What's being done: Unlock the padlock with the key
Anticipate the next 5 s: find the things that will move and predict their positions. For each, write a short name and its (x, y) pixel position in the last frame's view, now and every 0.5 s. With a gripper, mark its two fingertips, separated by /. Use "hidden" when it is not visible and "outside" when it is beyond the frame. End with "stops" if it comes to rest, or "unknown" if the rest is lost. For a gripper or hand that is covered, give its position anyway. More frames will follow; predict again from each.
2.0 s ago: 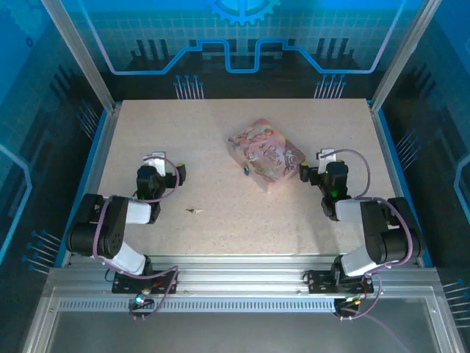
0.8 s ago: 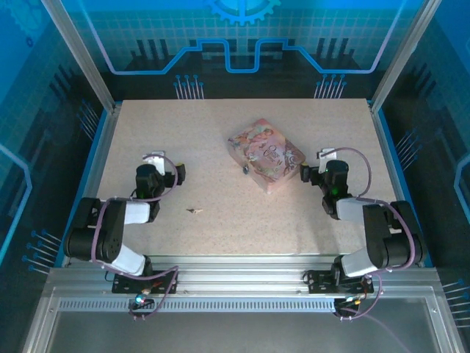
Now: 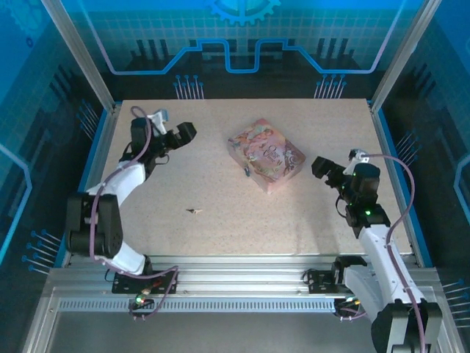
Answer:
pink illustrated box: (266, 155) (266, 155) (272, 158) (272, 158) (272, 158) (272, 162) (266, 163) (256, 164) (254, 165) stops
small blue padlock: (248, 171) (245, 168) (253, 174) (253, 174) (253, 174) (258, 183) (256, 185) (253, 188) stops
robot's left gripper: (178, 136)/(194, 128) (226, 137)/(241, 131) (233, 151)/(247, 146) (227, 154)/(243, 151) (236, 137)/(252, 135) (233, 160)/(248, 158) (228, 171)/(242, 169) (219, 180)/(233, 177) (211, 179)/(228, 175) (194, 188)/(211, 183) (186, 215)/(197, 210)
robot's right gripper: (319, 159)/(340, 168) (306, 180)/(324, 189) (299, 190)/(317, 201) (297, 180)/(315, 190) (296, 180)/(314, 191) (292, 173)/(307, 182) (283, 165)/(297, 171) (272, 163)/(287, 167) (270, 166)/(287, 171) (279, 164)/(296, 166) (271, 194)/(287, 193)

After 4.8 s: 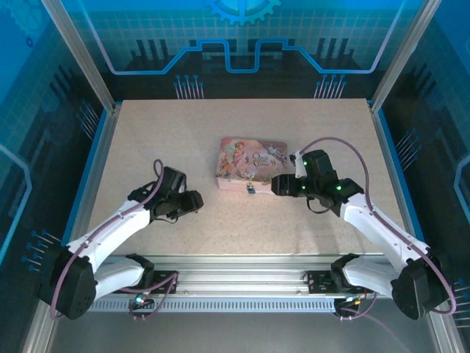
small metal key: (194, 211) hidden hidden (195, 211) hidden (251, 165) (254, 171) (258, 176) stops
robot's left gripper: (185, 209)/(199, 203) (188, 217)/(196, 212) (187, 216)/(194, 211) (190, 213)/(190, 213) (205, 189)/(206, 189) (240, 166)/(240, 166) (253, 168)/(253, 168) (257, 175)/(257, 175) (260, 175)/(260, 175) stops
robot's right gripper: (274, 183)/(289, 183) (271, 200)/(286, 199) (270, 200)/(286, 199) (271, 200)/(287, 199) (270, 199)/(285, 198) (261, 192)/(270, 190) (263, 180)/(270, 175) (259, 179)/(264, 174) (259, 180)/(263, 175) (262, 179)/(262, 178) (263, 178)/(263, 177)

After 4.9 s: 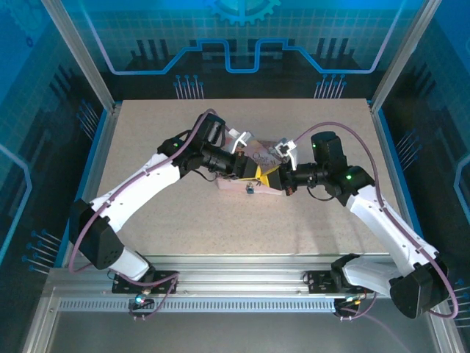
small metal key: (261, 177) (264, 169) (268, 161) (269, 156) (267, 152) (267, 152) (267, 155) (267, 157) (259, 166) (256, 175) (262, 176)
robot's left gripper: (258, 176)/(261, 176) (243, 163)/(251, 161) (239, 158)/(245, 155) (256, 155)/(258, 152) (261, 156)/(262, 154) (262, 157)/(263, 156) (262, 157)/(263, 156) (263, 157)/(263, 157) (253, 164)/(253, 164) (252, 176)/(252, 176) (259, 175)/(259, 175)
robot's right gripper: (262, 178)/(262, 178) (266, 172)/(266, 172) (269, 162)/(269, 162) (276, 152)/(276, 152) (271, 152)/(271, 152) (271, 151)/(272, 151) (272, 154)/(272, 154) (272, 158)/(275, 158) (282, 172)/(290, 173) (274, 172)/(278, 171) (264, 172)/(266, 171)

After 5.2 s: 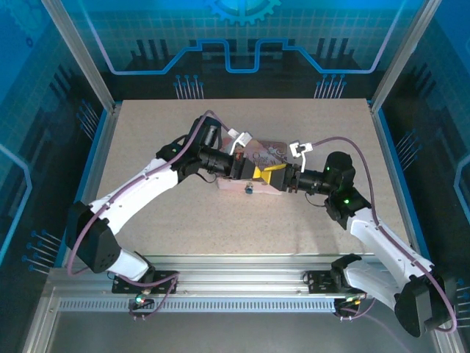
small metal key: (263, 176) (263, 174) (265, 176) (266, 177) (268, 179) (272, 179) (289, 177) hidden hidden hidden hidden
robot's left gripper: (260, 175)/(260, 175) (260, 173)/(260, 173) (260, 172)/(260, 172) (260, 172)/(260, 172) (235, 169)/(248, 167) (217, 172)/(233, 166) (206, 174)/(224, 167) (216, 160)/(233, 153) (219, 158)/(236, 152) (223, 183)/(242, 182) (234, 193)/(251, 194)
robot's right gripper: (263, 174)/(265, 171) (264, 173)/(266, 171) (265, 173)/(265, 173) (266, 174)/(266, 174) (271, 178)/(271, 178) (277, 178)/(277, 178) (294, 175)/(294, 175) (303, 170)/(304, 170) (297, 147)/(298, 147) (278, 126)/(278, 126) (272, 133)/(272, 133)

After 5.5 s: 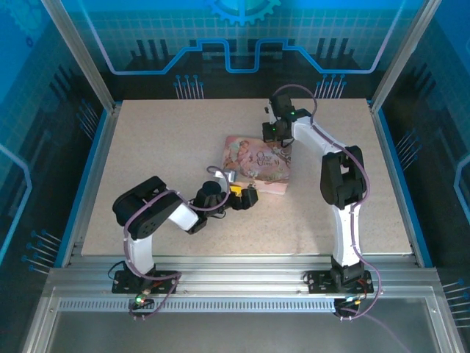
small blue padlock: (251, 188) (254, 188) (257, 189) (263, 189) (259, 189) (258, 189) (260, 188) (261, 188) (259, 188) (261, 188) (264, 188)
robot's left gripper: (242, 189)/(258, 192) (248, 191)/(263, 196) (254, 191)/(268, 199) (259, 194)/(269, 200) (257, 192)/(269, 198) (248, 190)/(264, 198) (255, 192)/(270, 200) (261, 192)/(273, 197) (254, 190)/(270, 196) (255, 190)/(271, 197) (260, 191)/(270, 195)

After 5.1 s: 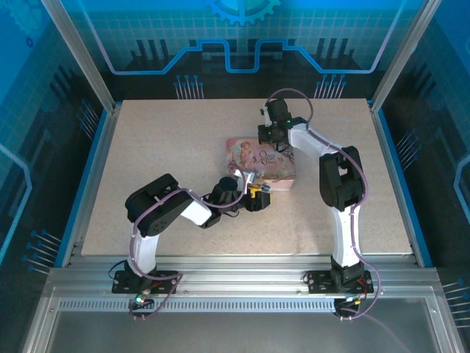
pink illustrated box: (261, 164) (256, 164) (252, 164) (249, 164) (248, 166) (248, 166) (252, 165) (258, 165) stops
small blue padlock: (264, 188) (257, 188) (249, 188) (242, 188) (239, 188) (239, 189) (242, 187) (252, 188) (257, 189) stops
robot's left gripper: (260, 191)/(271, 195) (259, 192)/(273, 195) (247, 189)/(264, 192) (236, 185)/(255, 187) (235, 186)/(252, 188) (234, 189)/(252, 192) (238, 188)/(253, 193) (247, 190)/(259, 194) (253, 192)/(266, 197) (257, 193)/(269, 197) (254, 192)/(270, 195)

